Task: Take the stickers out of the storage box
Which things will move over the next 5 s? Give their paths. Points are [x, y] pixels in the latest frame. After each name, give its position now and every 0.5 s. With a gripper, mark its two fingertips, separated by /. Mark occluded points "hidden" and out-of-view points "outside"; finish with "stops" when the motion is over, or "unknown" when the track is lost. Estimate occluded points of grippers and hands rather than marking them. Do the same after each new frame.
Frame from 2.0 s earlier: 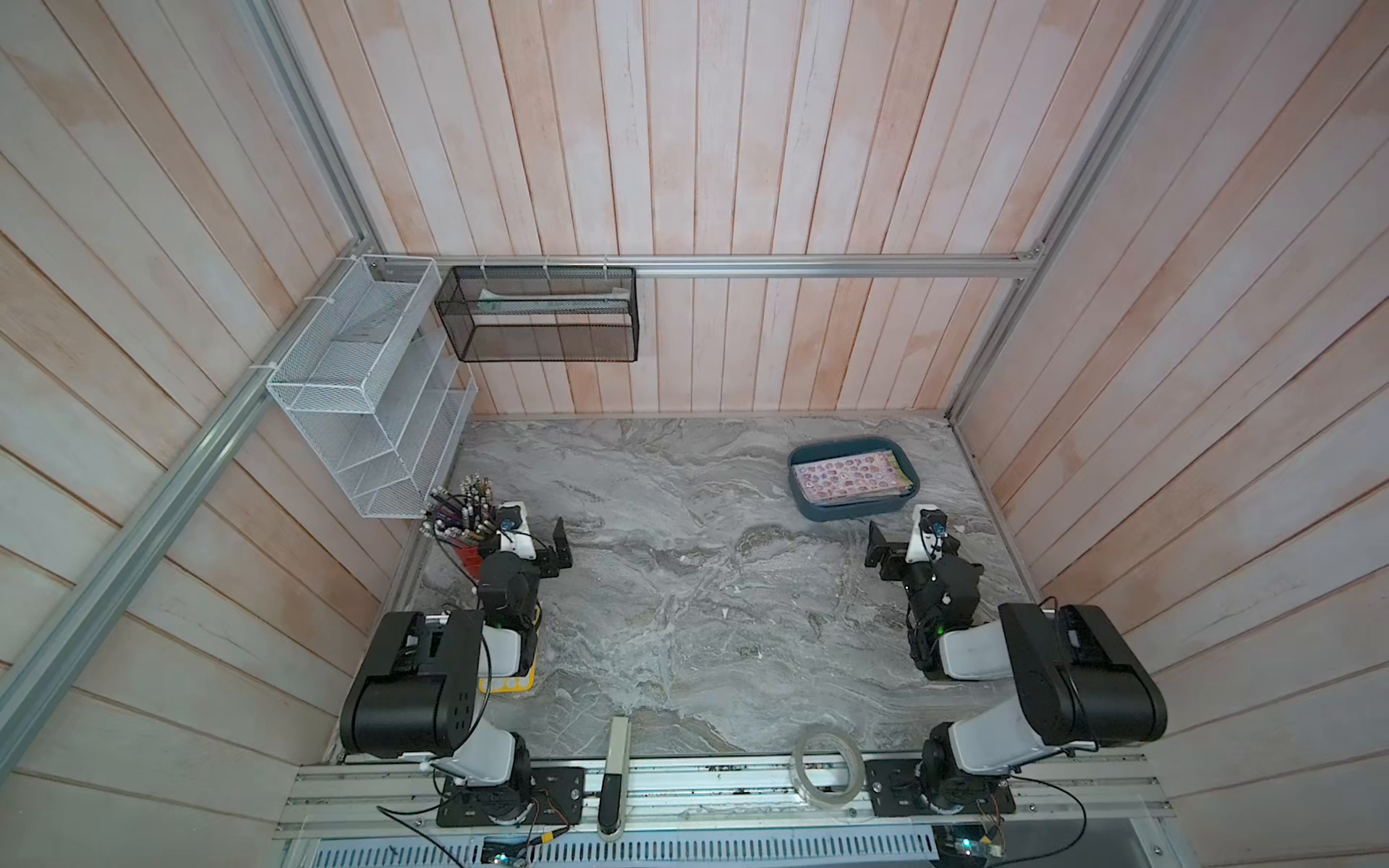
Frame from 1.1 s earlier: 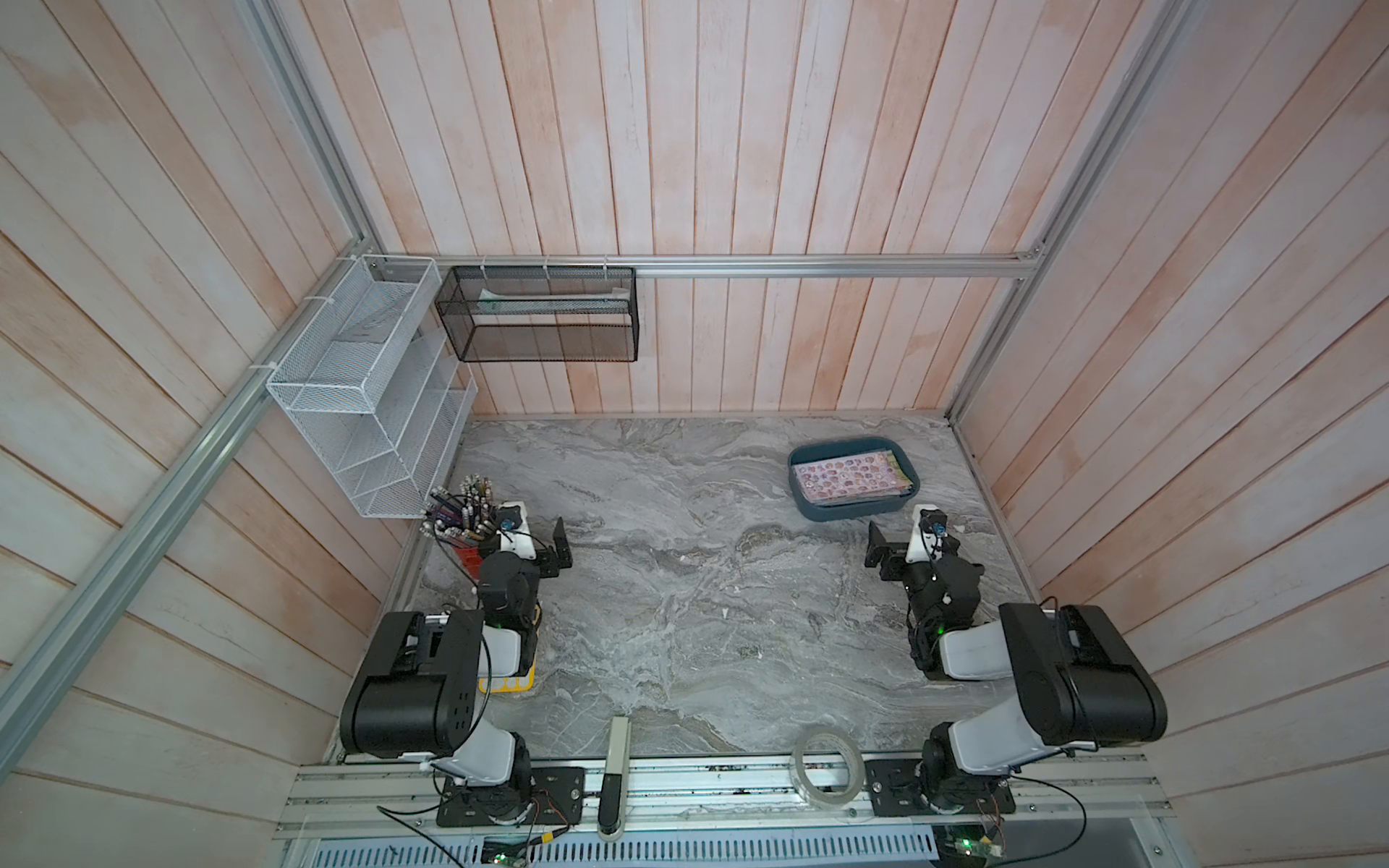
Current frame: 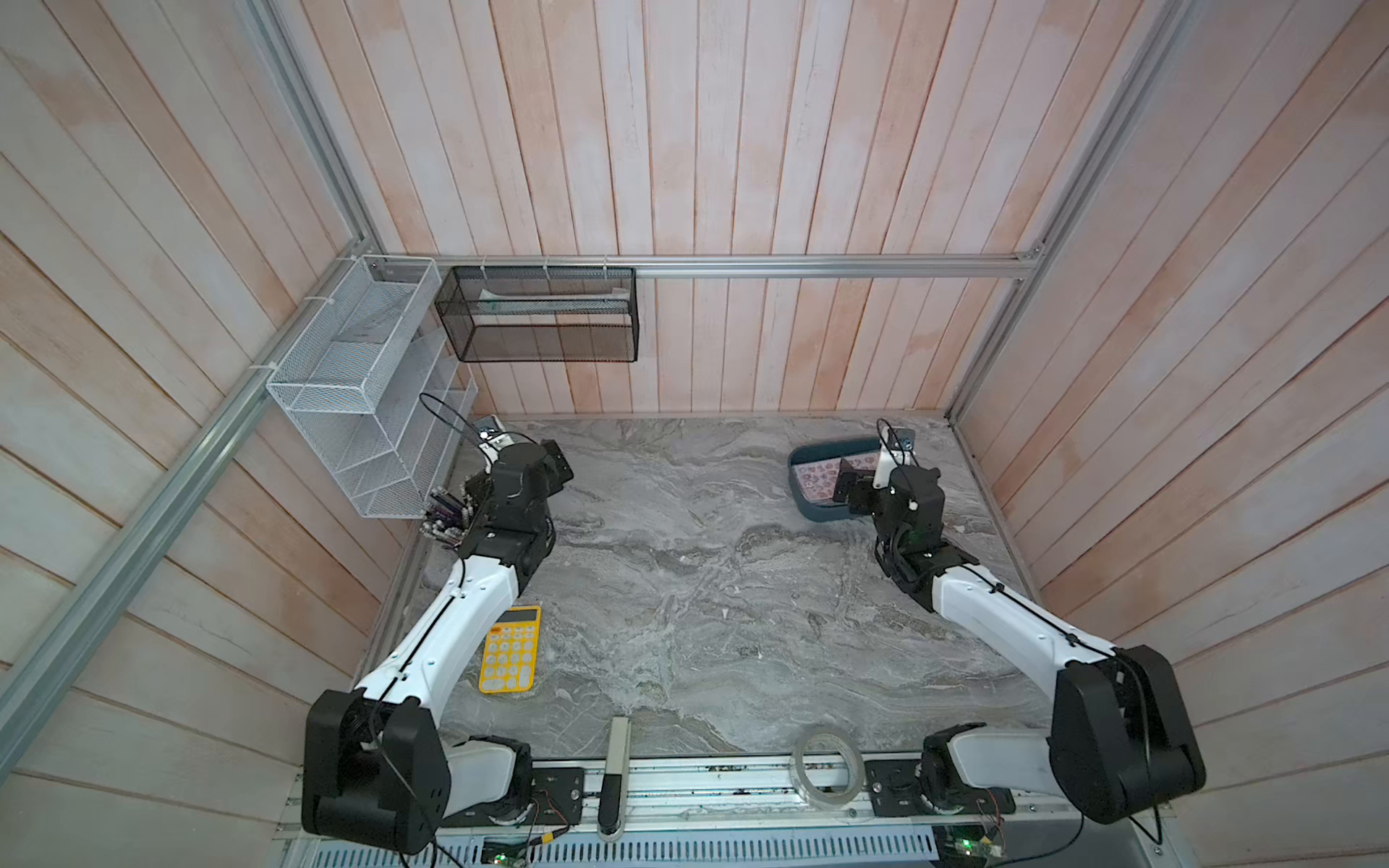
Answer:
teal storage box: [853, 477] [853, 477] [849, 483] [828, 509] [802, 542] [805, 542] [801, 542] [785, 553] stops
pink sticker sheet: [849, 477] [849, 477] [847, 480] [833, 502] [811, 535] [808, 538] [803, 538] [784, 552] [773, 553] stops
yellow sticker sheet: hidden hidden hidden hidden hidden hidden [805, 538] [784, 550] [773, 551] stops
robot's left gripper: [490, 470]/[543, 444] [548, 447]/[584, 430] [579, 453]/[613, 440] [585, 452]/[617, 438] [614, 467]/[646, 455] [709, 484]/[744, 484] [715, 492]/[750, 493] [674, 485]/[710, 482] [664, 512]/[704, 507] [684, 539]/[727, 537] [711, 559]/[739, 558]
robot's right gripper: [844, 461]/[899, 464] [830, 464]/[831, 464] [797, 467]/[797, 467] [768, 511]/[769, 511] [773, 561]/[773, 561] [863, 537]/[888, 547] [845, 548]/[856, 554] [804, 522]/[807, 522] [816, 512]/[841, 516] [817, 543]/[834, 543] [775, 563]/[793, 559]

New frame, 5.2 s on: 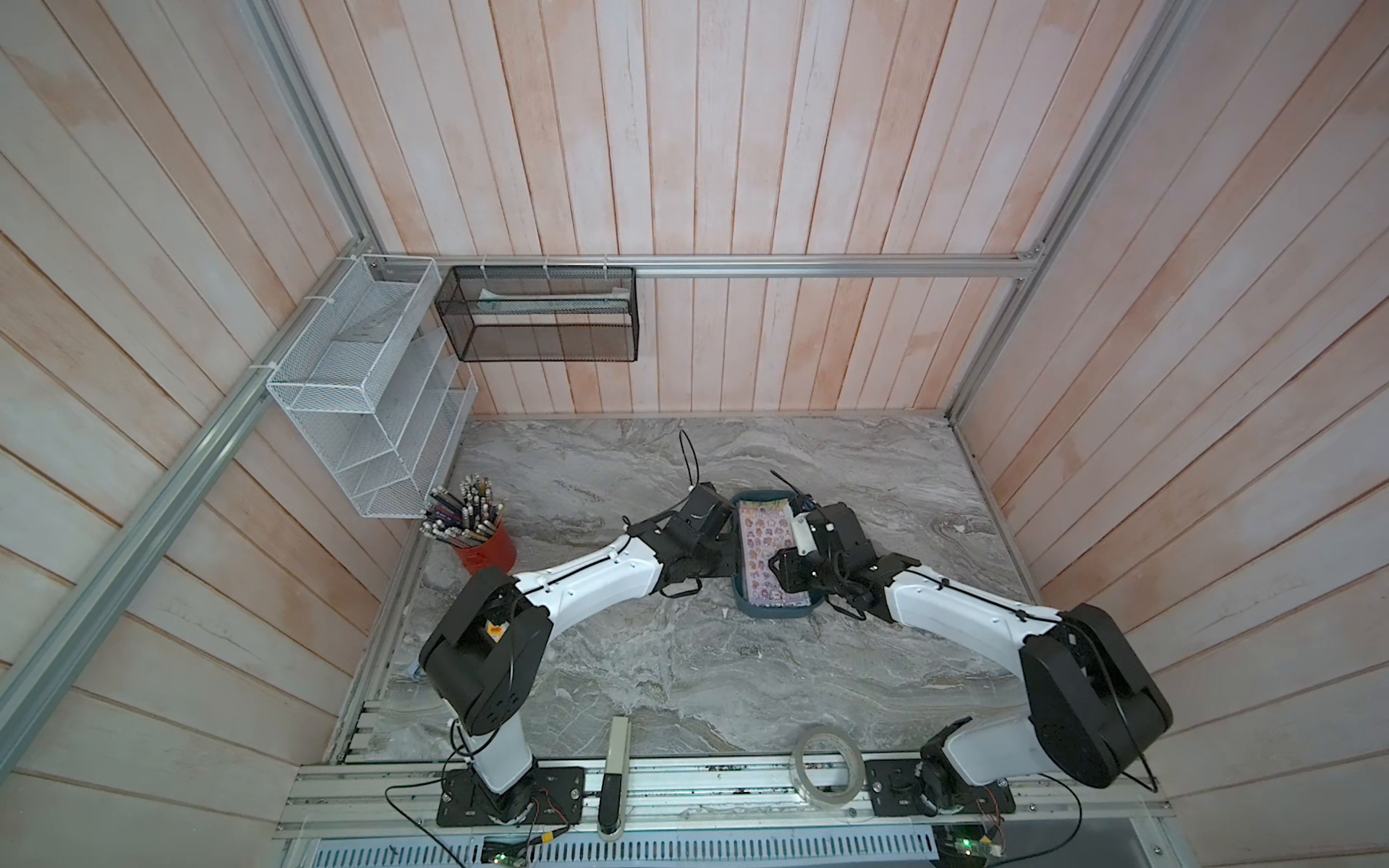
pink sticker sheet: [773, 553] [767, 553] [760, 554] [752, 555] [745, 552] [736, 516] [731, 495] [729, 489] [723, 480] [713, 469] [694, 452]
robot's left gripper: [715, 558]/[739, 557] [716, 553]/[745, 550] [713, 525]/[729, 523] [715, 524]/[731, 522] [723, 522]/[723, 522] [719, 462]/[720, 462] [726, 469]/[727, 469] [710, 459]/[711, 459] [695, 465]/[723, 461] [705, 483]/[706, 483] [686, 465]/[686, 465]
robot's right gripper: [770, 563]/[787, 560] [740, 563]/[754, 561] [737, 570]/[750, 568] [738, 571]/[751, 569] [744, 552]/[758, 549] [764, 517]/[778, 511] [743, 515]/[744, 513] [740, 515]/[748, 507] [734, 507]/[734, 507] [729, 494]/[729, 494] [733, 493]/[747, 485]

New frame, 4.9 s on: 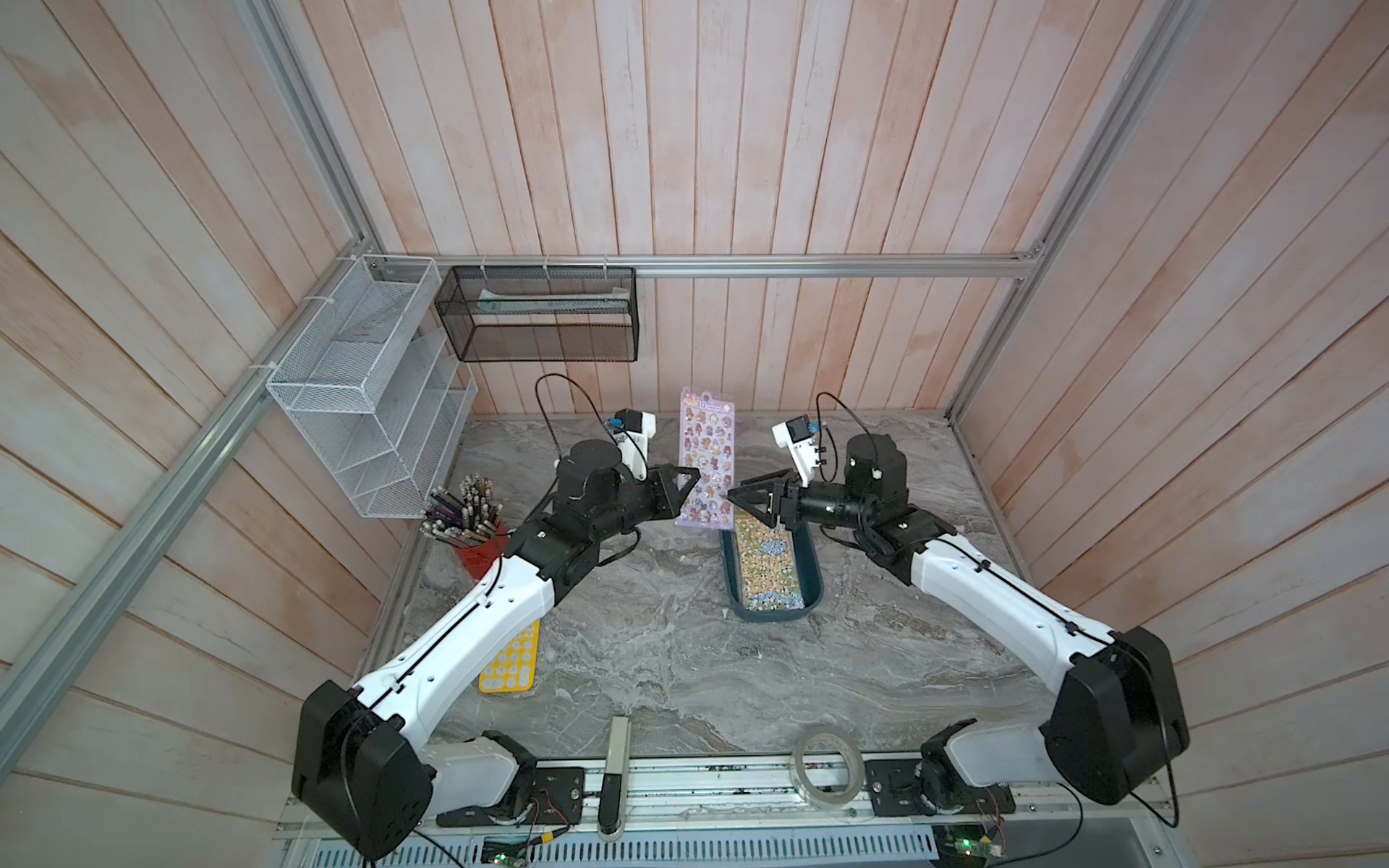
pink sticker sheet: [705, 460] [665, 458] [635, 474] [617, 487] [619, 490] [621, 490] [621, 490] [616, 489] [606, 485] stops
robot's left gripper: [696, 473]/[697, 473] [635, 462]/[636, 462] [618, 475]/[619, 475] [615, 489]/[616, 489] [612, 498]/[613, 498] [591, 489]/[606, 484] [644, 489]/[644, 489] [641, 500]/[641, 500] [615, 496]/[615, 496] [601, 495]/[601, 495] [638, 457]/[644, 455]
robot's right gripper: [730, 494]/[741, 486] [761, 488]/[784, 474] [769, 491]/[795, 477] [762, 493]/[788, 481] [768, 484]/[796, 471] [770, 483]/[798, 470] [784, 477]/[788, 475] [784, 482]/[785, 482] [781, 488]/[781, 488] [784, 491]/[784, 491] [792, 499]/[804, 497]

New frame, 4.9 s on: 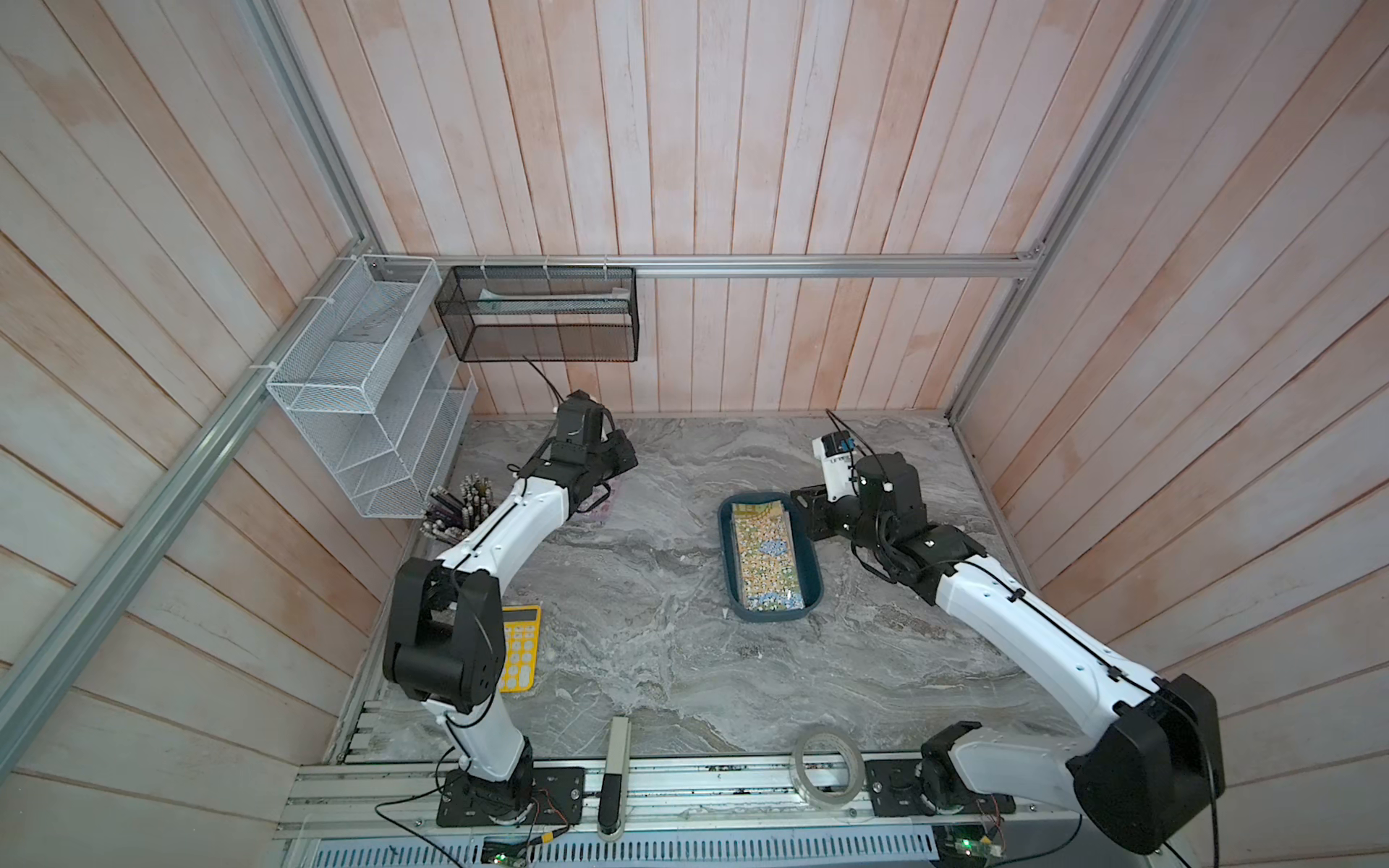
robot's left gripper: [623, 451]/[628, 449] [684, 539]/[697, 536] [719, 549]/[729, 547] [737, 548]/[737, 548] [710, 524]/[724, 521] [718, 549]/[731, 547] [707, 536]/[723, 533] [703, 559]/[718, 555] [735, 549]/[749, 547] [727, 524]/[742, 520] [726, 551]/[739, 549]
robot's right gripper: [792, 494]/[800, 492] [784, 533]/[798, 530] [779, 559]/[781, 559] [759, 559]/[759, 559] [761, 559]/[762, 559] [763, 566]/[764, 566] [767, 567]/[767, 567] [767, 569]/[767, 569] [748, 574]/[749, 574] stops

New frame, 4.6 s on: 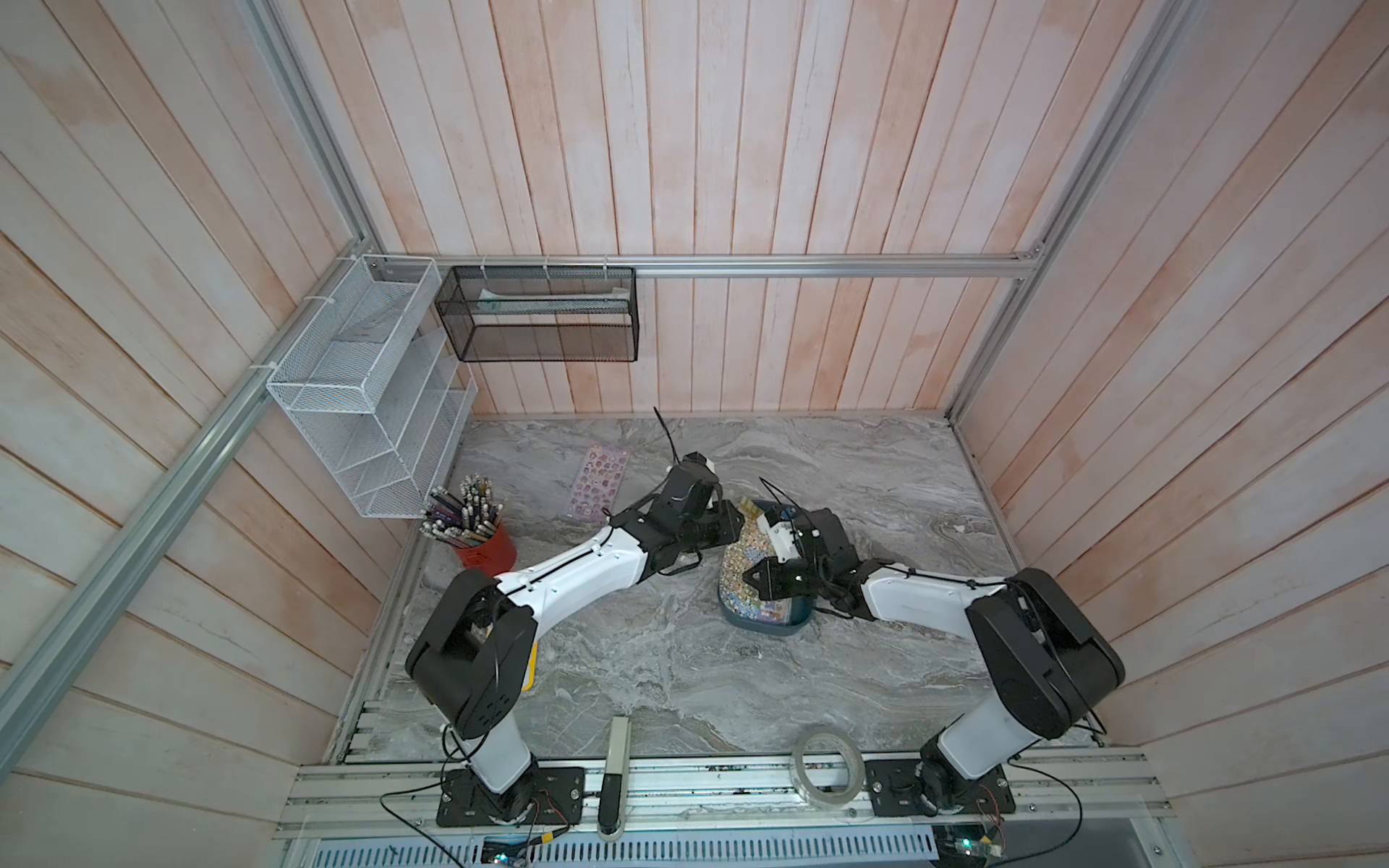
yellow sticker sheet: [757, 560] [757, 557] [757, 553] [758, 542] [759, 519] [762, 508] [762, 506] [758, 506] [763, 484] [760, 468] [750, 460]
robot's left gripper: [728, 523]/[743, 520] [730, 549]/[738, 547] [734, 543]/[734, 543] [726, 528]/[726, 528] [738, 511]/[738, 511] [743, 499]/[743, 499] [738, 506]/[764, 497] [688, 473]/[714, 468] [682, 454]/[707, 456] [739, 481]/[751, 487] [750, 486]/[751, 486]
robot's right gripper: [744, 577]/[744, 577] [742, 576]/[742, 576] [742, 574]/[742, 573] [768, 535]/[782, 533] [774, 527]/[793, 527] [777, 516]/[783, 517] [777, 513]/[777, 513] [772, 509]/[772, 509] [778, 492]/[778, 492] [780, 478]/[781, 477] [781, 479]/[782, 478]

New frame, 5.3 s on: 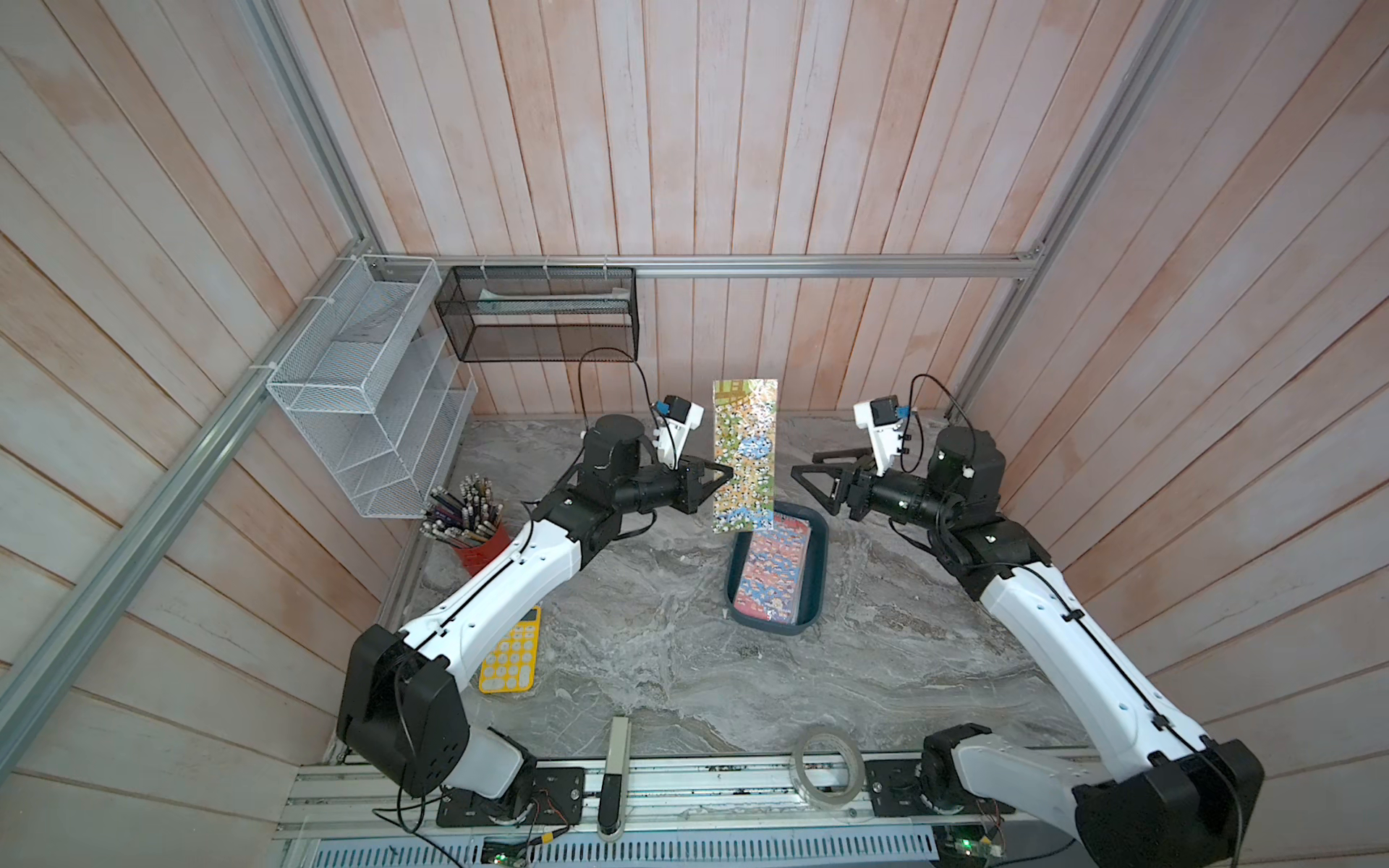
yellow sticker sheet: [744, 456] [702, 477] [675, 497] stops
robot's left gripper: [730, 472]/[731, 472] [676, 486]/[677, 486] [666, 498]/[667, 498] [660, 496]/[660, 496] [655, 496]/[661, 497] [641, 492]/[657, 496] [648, 472]/[663, 475] [682, 500]/[697, 501] [724, 519]/[742, 521] [733, 547]/[744, 548] [736, 555]/[739, 555]
robot's right gripper: [794, 469]/[813, 458] [803, 475]/[827, 465] [804, 479]/[828, 470] [804, 483]/[827, 475] [803, 485]/[826, 477] [803, 487]/[826, 480] [803, 489]/[826, 482] [810, 506]/[810, 506] [792, 553]/[792, 553] [781, 562]/[781, 562] [770, 559]/[771, 559]

